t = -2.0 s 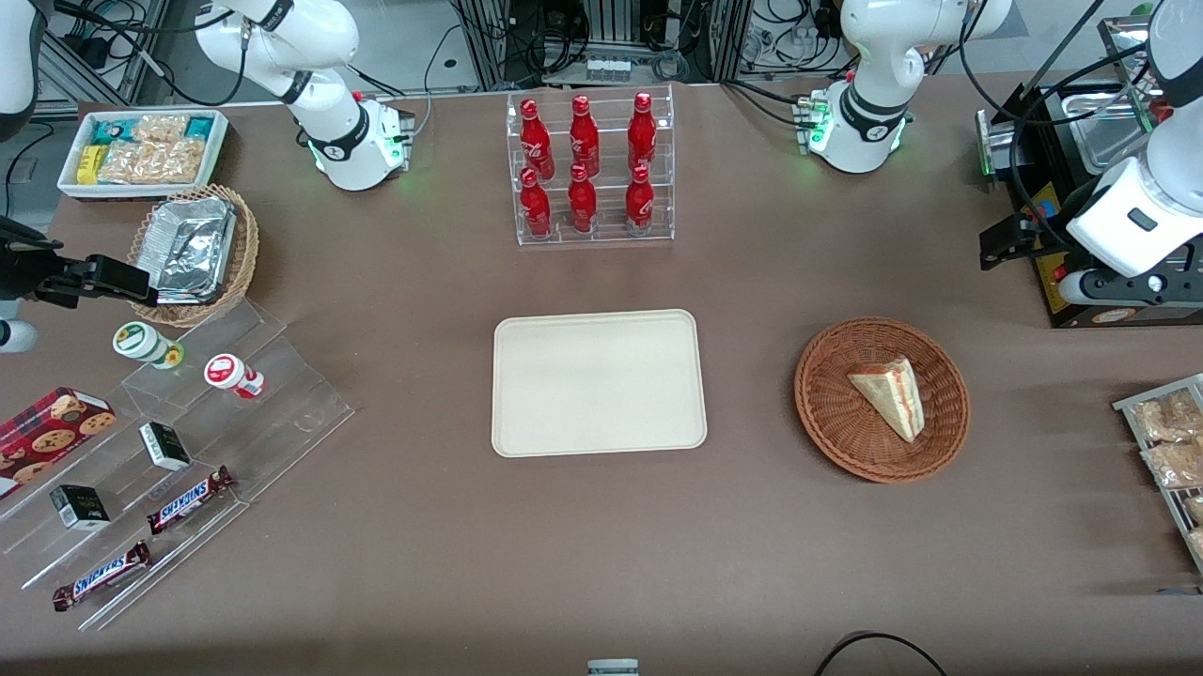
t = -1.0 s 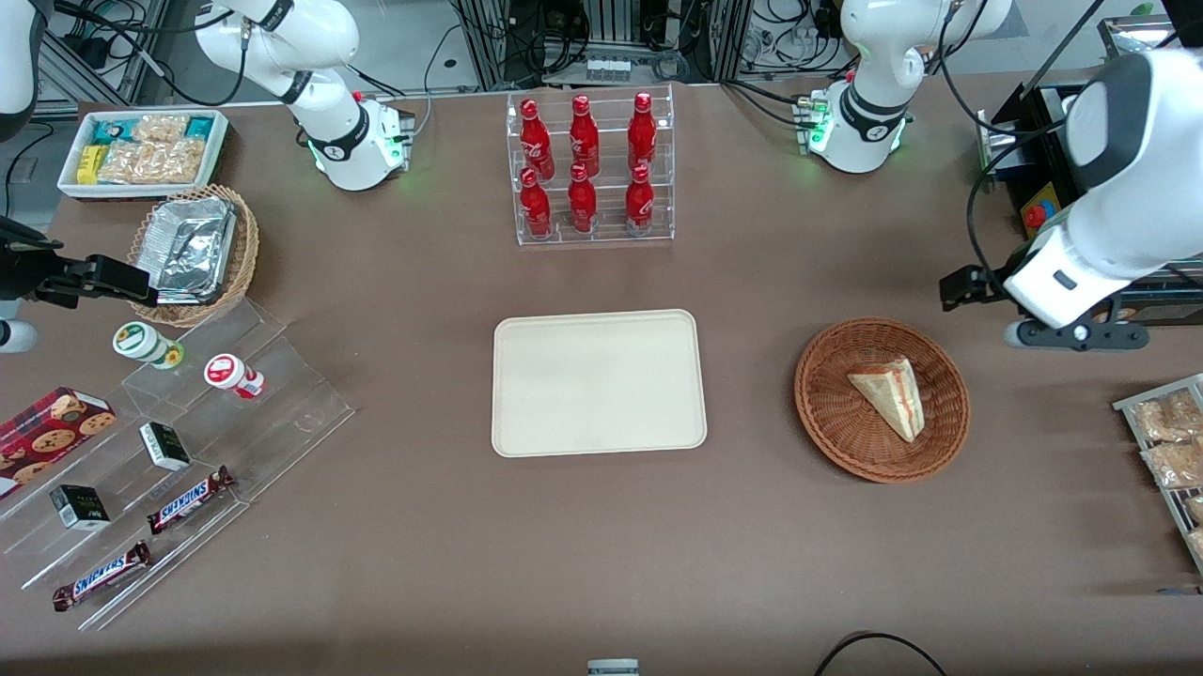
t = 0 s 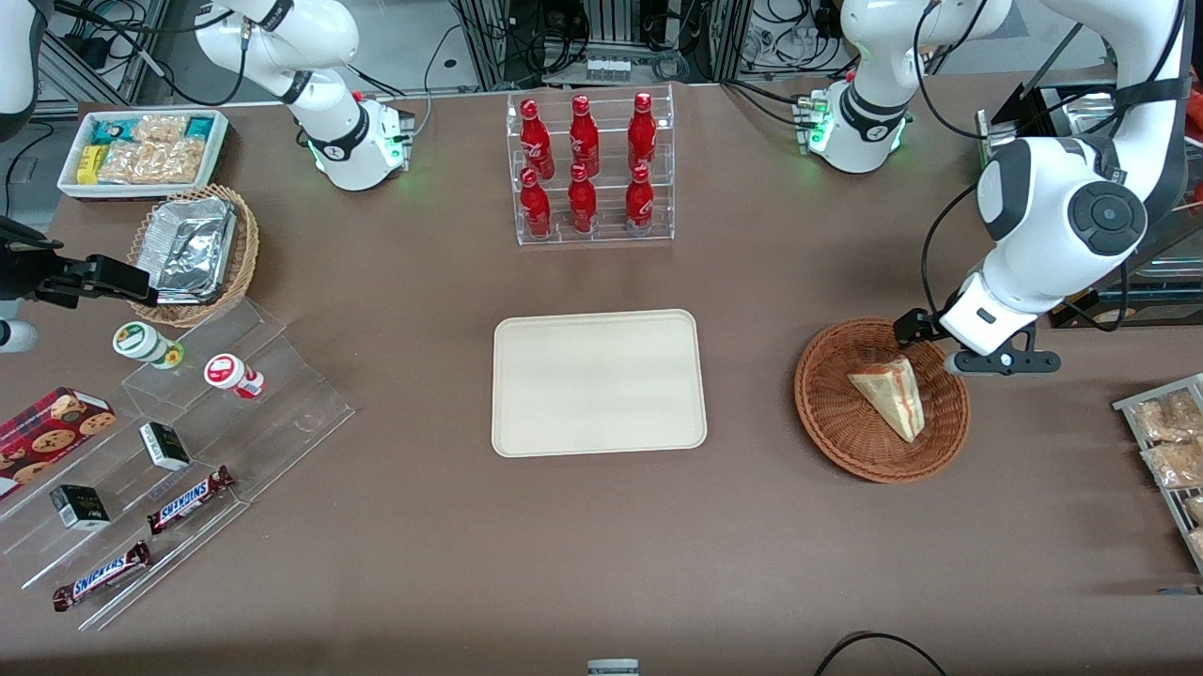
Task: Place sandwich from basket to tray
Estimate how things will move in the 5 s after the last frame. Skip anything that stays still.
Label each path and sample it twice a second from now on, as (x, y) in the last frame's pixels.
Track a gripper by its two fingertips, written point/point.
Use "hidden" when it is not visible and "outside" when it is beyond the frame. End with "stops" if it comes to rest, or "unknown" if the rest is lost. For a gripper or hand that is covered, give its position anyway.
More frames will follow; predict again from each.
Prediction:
triangular sandwich: (891, 396) (891, 396) (891, 396) (891, 396) (891, 396) (891, 396) (891, 396) (874, 394) (800, 388) (715, 384) (643, 378)
gripper: (904, 346)/(962, 345) (900, 367)/(952, 351) (893, 387)/(933, 358) (886, 388)/(924, 358) (874, 389)/(911, 359) (877, 385)/(898, 368) (884, 380)/(894, 372) (873, 375)/(880, 370) (800, 360)/(809, 357) (708, 351)/(717, 349) (634, 350)/(642, 348)

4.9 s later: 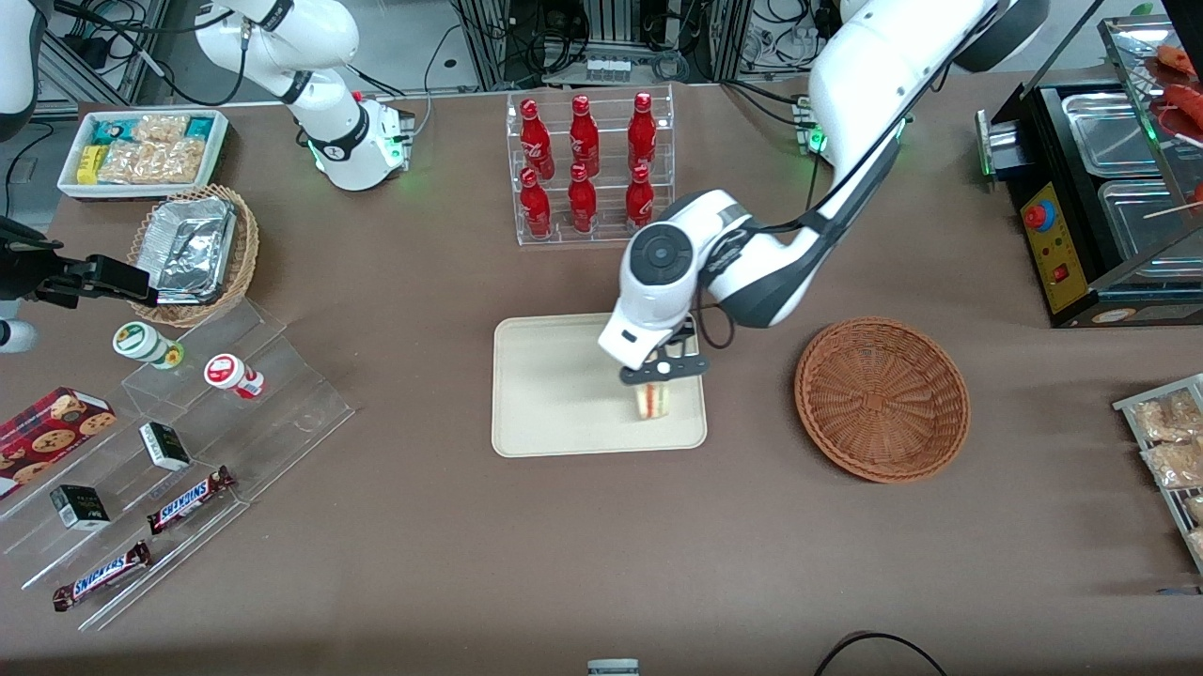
triangular sandwich: (650, 379) (616, 375) (601, 377) stops
gripper: (647, 350)/(656, 349) (599, 345)/(608, 344) (596, 354)/(604, 352) (595, 357)/(603, 355) (585, 359)/(613, 353) (569, 365)/(619, 353) (578, 372)/(630, 356) (639, 376)/(695, 360) (715, 381)/(776, 369) (775, 380)/(838, 369) (844, 350)/(910, 347)

